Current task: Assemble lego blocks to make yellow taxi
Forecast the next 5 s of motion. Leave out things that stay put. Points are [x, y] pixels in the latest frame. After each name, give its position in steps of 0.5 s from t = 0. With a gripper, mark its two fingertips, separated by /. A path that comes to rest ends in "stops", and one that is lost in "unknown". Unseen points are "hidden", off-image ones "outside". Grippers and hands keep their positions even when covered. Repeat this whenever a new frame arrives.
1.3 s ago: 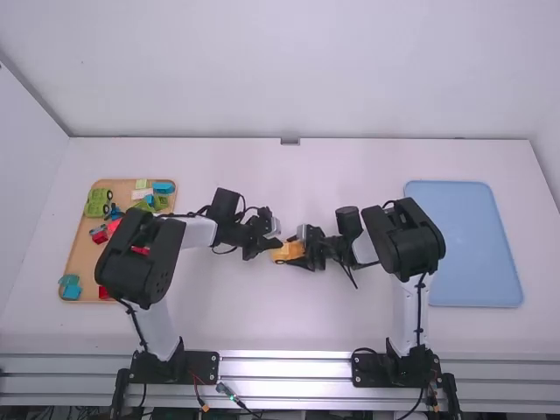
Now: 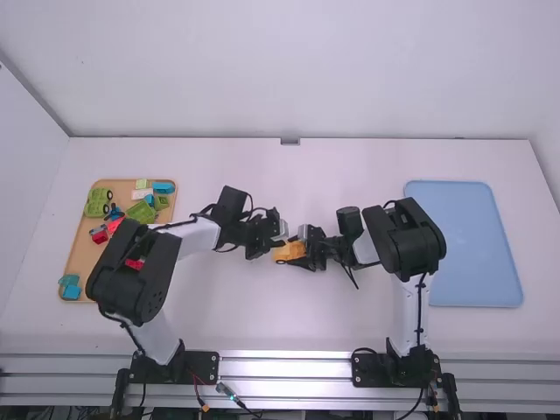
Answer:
robot's left gripper: [284, 245]/[284, 245] [261, 215]/[261, 215] [214, 199]/[240, 218] [210, 205]/[237, 221] [210, 205]/[237, 221] [182, 202]/[212, 205] [101, 213]/[135, 198] [83, 190]/[120, 192] [95, 191]/[122, 212] [106, 209]/[125, 231] [114, 215]/[127, 232]
robot's right gripper: [288, 260]/[289, 241] [288, 260]/[289, 241] [288, 262]/[290, 238] [288, 264]/[292, 234] [303, 263]/[312, 234] [313, 249]/[326, 218] [312, 243]/[326, 212] [314, 231]/[331, 200] [314, 230]/[332, 200] [312, 224]/[332, 195] [312, 223]/[333, 195]

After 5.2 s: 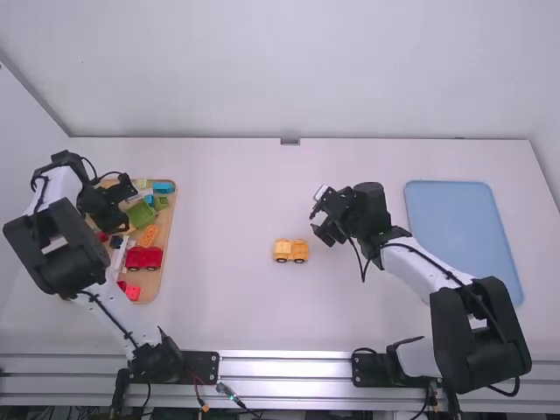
large green lego block: [140, 214] [141, 215] [142, 215] [143, 215] [143, 215] [144, 214] [152, 209] hidden hidden [156, 207] [156, 207]
robot's left gripper: [115, 213]/[127, 229] [122, 215]/[134, 231] [127, 223]/[137, 236] [129, 225]/[136, 234] [129, 228]/[137, 238] [128, 230]/[134, 236] [126, 211]/[134, 215] [161, 193]/[169, 199] [227, 195]/[231, 205] [286, 218]/[287, 228] [329, 236]/[330, 245]
robot's right gripper: [312, 224]/[333, 195] [312, 224]/[333, 195] [312, 223]/[333, 195] [312, 223]/[333, 195] [312, 224]/[333, 195] [312, 223]/[333, 195] [312, 223]/[333, 195] [310, 221]/[332, 192] [323, 218]/[349, 195] [349, 224]/[387, 207] [372, 242]/[415, 232]

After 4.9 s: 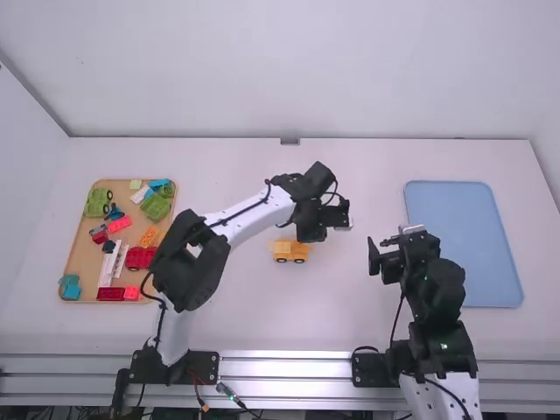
robot's left gripper: [322, 230]/[323, 239] [341, 254]/[341, 264] [339, 244]/[339, 258] [331, 227]/[331, 260] [283, 178]/[290, 211] [255, 194]/[260, 227] [237, 203]/[245, 235] stops
robot's right gripper: [370, 238]/[412, 228] [378, 243]/[422, 235] [377, 243]/[421, 235] [378, 242]/[422, 233] [365, 230]/[405, 217] [335, 237]/[357, 209] [333, 252]/[339, 222] [333, 262]/[340, 235] [331, 265]/[340, 240] [333, 258]/[336, 250] [332, 255]/[337, 250]

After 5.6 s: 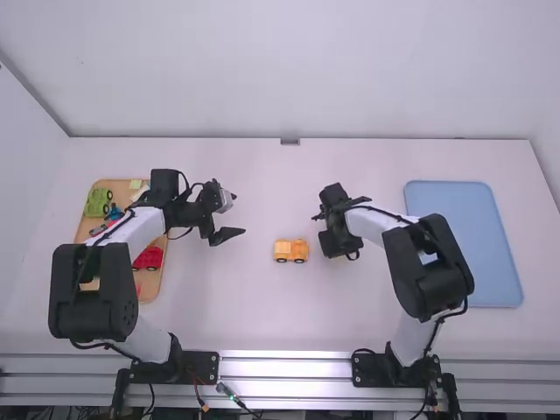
robot's right gripper: [332, 251]/[339, 250] [336, 248]/[344, 251] [333, 245]/[337, 252] [333, 243]/[335, 260] [331, 240]/[337, 271] [326, 191]/[341, 222] [327, 187]/[340, 221] [313, 182]/[335, 190] [320, 182]/[349, 180] [311, 207]/[321, 182] [318, 224]/[323, 193]

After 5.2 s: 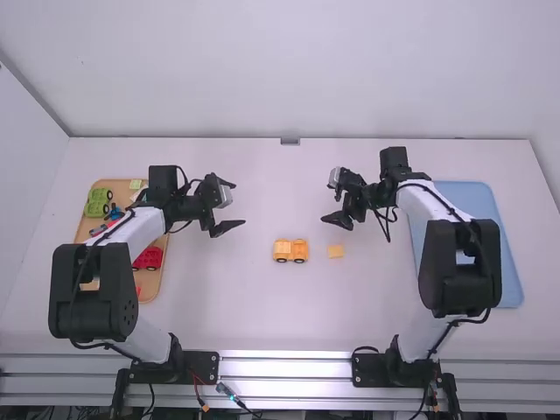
small yellow lego block: [335, 251] [335, 251] [335, 251] [335, 251] [336, 251] [335, 249] [334, 252] [327, 246] [319, 238] [310, 233] [304, 247]
robot's left gripper: [236, 187]/[245, 221] [242, 190]/[249, 225] [260, 210]/[262, 246] [279, 224]/[279, 259] [281, 219]/[281, 255] [281, 219]/[281, 255] [281, 220]/[281, 255] [288, 227]/[287, 262] [289, 234]/[289, 267] [289, 234]/[289, 267] [289, 240]/[288, 270]
robot's right gripper: [322, 218]/[328, 187] [319, 234]/[321, 203] [329, 253]/[332, 218] [332, 263]/[333, 229] [333, 267]/[332, 239] [332, 257]/[331, 239] [331, 255]/[331, 249] [328, 248]/[327, 240] [316, 245]/[314, 237] [306, 237]/[306, 229] [301, 251]/[302, 242]

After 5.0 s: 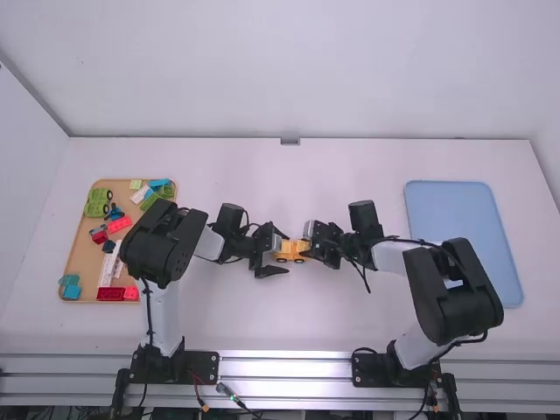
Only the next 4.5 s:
small yellow lego block: [304, 247] [303, 249] [302, 249] [301, 250] [299, 253] stops
robot's left gripper: [289, 240]/[288, 270] [289, 240]/[288, 265] [292, 242]/[292, 267] [292, 245]/[292, 264] [293, 249]/[291, 269] stops
robot's right gripper: [301, 251]/[302, 242] [299, 253]/[301, 245] [299, 252]/[301, 244] [300, 252]/[301, 244] [295, 258]/[295, 249] [297, 260]/[298, 251] [298, 260]/[298, 251] [296, 261]/[296, 252] stops

